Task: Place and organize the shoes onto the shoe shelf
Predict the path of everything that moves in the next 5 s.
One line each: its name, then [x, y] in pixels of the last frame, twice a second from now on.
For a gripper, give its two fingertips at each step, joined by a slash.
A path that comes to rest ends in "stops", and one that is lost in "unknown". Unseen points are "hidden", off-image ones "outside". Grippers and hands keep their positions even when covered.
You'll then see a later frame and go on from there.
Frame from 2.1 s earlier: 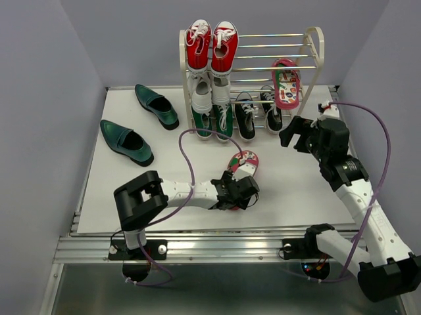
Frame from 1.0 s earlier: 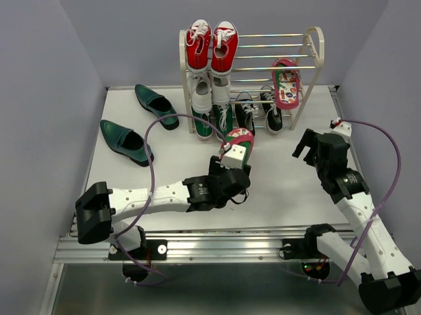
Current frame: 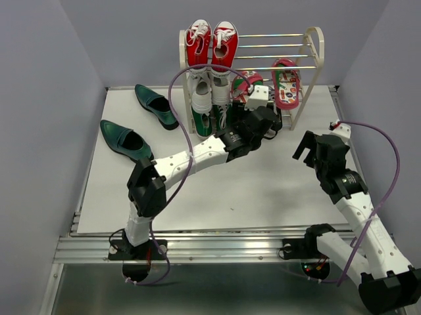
pink patterned flip-flop: [247, 96] [250, 87] stops
robot's left gripper: [239, 114]/[260, 116] [243, 101]/[263, 102] [244, 92]/[263, 93] [244, 92]/[263, 92] [243, 92]/[266, 93] [251, 97]/[275, 100] [222, 147]/[248, 150] [158, 166]/[178, 153] [134, 159]/[149, 143] [128, 158]/[142, 141] [131, 157]/[144, 141]
robot's right gripper: [300, 147]/[323, 156] [299, 148]/[323, 156] [298, 149]/[322, 158] [298, 149]/[322, 158] [298, 149]/[321, 158] [297, 150]/[321, 158] [297, 149]/[320, 157] [286, 158]/[309, 164] stops

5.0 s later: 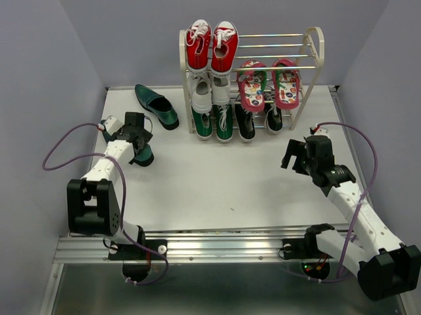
green loafer: [127, 142] [127, 142] [135, 140] [143, 137] [153, 135] [158, 78] [195, 44] [247, 30] [266, 29] [263, 27] [243, 25]
red sneaker: [224, 48] [224, 48] [224, 48] [224, 48] [224, 48] [224, 48] [227, 48] [233, 47] [236, 47] stops
robot's left gripper: [131, 157]/[144, 141] [126, 158]/[137, 140] [130, 161]/[141, 144] [138, 154]/[138, 154] [146, 156]/[146, 156] [141, 117]/[141, 117] [182, 70]/[182, 70] [229, 52]/[229, 52] [243, 53]/[243, 53] [240, 54]/[240, 54] [219, 53]/[219, 53]
robot's right gripper: [284, 160]/[306, 165] [283, 160]/[306, 165] [283, 160]/[306, 165] [284, 159]/[306, 165] [284, 159]/[307, 164] [285, 158]/[307, 164] [285, 158]/[308, 163] [286, 157]/[309, 163] [287, 157]/[310, 163] [285, 157]/[308, 162] [277, 93]/[283, 94]

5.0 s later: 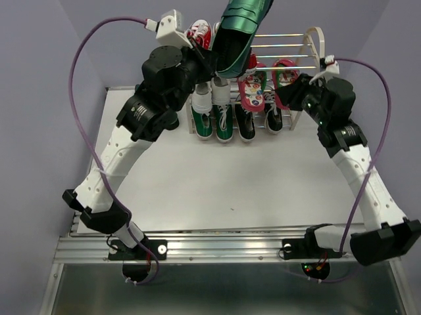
green loafer: [242, 25] [229, 27] [223, 31] [228, 33] [234, 37] [231, 36] [238, 37] [256, 30] [257, 22] [258, 22] [263, 29]
red sneaker: [236, 47] [235, 49] [234, 51] [234, 51] hidden hidden [218, 49] [221, 48] stops
robot's left gripper: [216, 52]/[216, 52] [197, 55]/[197, 55] [198, 59]/[198, 59] [202, 61]/[202, 61] [206, 63]/[206, 63] [204, 62]/[204, 62] [206, 64]/[206, 64] [221, 51]/[221, 51] [229, 44]/[229, 44] [236, 41]/[236, 41] [242, 55]/[242, 55]
robot's right gripper: [276, 88]/[282, 89] [250, 55]/[255, 55] [220, 64]/[227, 62] [246, 56]/[253, 57] [248, 48]/[255, 48] [240, 45]/[248, 44] [235, 43]/[251, 41] [263, 31]/[284, 33] [325, 29]/[351, 36] [333, 59]/[366, 70] [333, 64]/[364, 76]

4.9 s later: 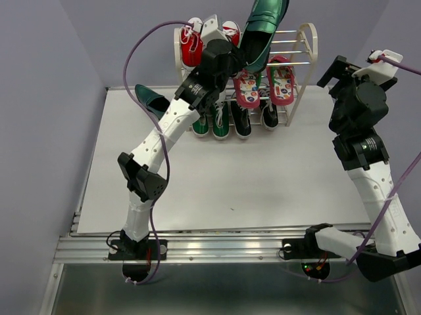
green loafer: [263, 27] [263, 33] [262, 40] [262, 45] [260, 44] [258, 44] [255, 44] stops
robot's left gripper: [242, 51]/[242, 51] [241, 54]/[241, 54] [240, 54]/[242, 53] [238, 40]/[248, 33] [230, 40]/[252, 27] [167, 67]/[192, 55] [138, 108]/[158, 92] [142, 110]/[162, 96] [145, 121]/[161, 107] [152, 114]/[165, 101] [160, 114]/[160, 114]
robot's right gripper: [333, 63]/[365, 74] [331, 68]/[362, 79] [333, 68]/[364, 80] [329, 68]/[361, 79] [286, 42]/[311, 51] [262, 30]/[282, 42] [268, 32]/[271, 34] [263, 32]/[271, 36] [278, 40]/[304, 45] [303, 78]/[331, 83] [303, 111]/[330, 118]

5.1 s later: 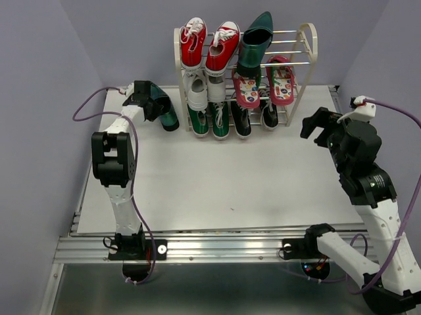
green loafer: [160, 105] [165, 138] [181, 154] [192, 160] [202, 166] [205, 167] [207, 166] [220, 146] [241, 89] [261, 31] [302, 29]
robot's left gripper: [160, 115]/[160, 115] [157, 149]/[157, 149] [194, 181]/[194, 181] [206, 183]/[220, 177] [175, 180]/[195, 168] [162, 182]/[181, 169] [161, 182]/[179, 168] [159, 179]/[178, 166] [163, 175]/[182, 162] [166, 170]/[185, 158] [170, 167]/[190, 156]
robot's right gripper: [306, 118]/[332, 124] [305, 143]/[332, 149] [286, 152]/[309, 156] [259, 171]/[278, 172] [219, 198]/[237, 186] [206, 192]/[223, 179] [210, 188]/[222, 181] [222, 171]/[237, 163] [242, 130]/[261, 121] [246, 56]/[273, 51] [284, 38]/[306, 37]

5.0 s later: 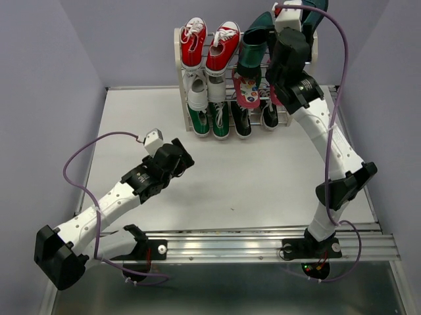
green loafer: [254, 44] [254, 44] [254, 44] [254, 44] [254, 44] [254, 44] [254, 44] [254, 44] [255, 44] [259, 42] [262, 39]
green loafer: [303, 29] [293, 25] [293, 26] [292, 33] [291, 40] [290, 46] [291, 46] [291, 46] [291, 45] [294, 45] [297, 47]
robot's right gripper: [284, 38]/[306, 36] [286, 44]/[306, 42] [285, 44]/[305, 43] [284, 51]/[304, 49] [282, 56]/[301, 56] [290, 35]/[321, 35] [255, 49]/[285, 43] [237, 59]/[266, 60] [244, 57]/[260, 59] [252, 65]/[272, 64] [257, 63]/[285, 62]

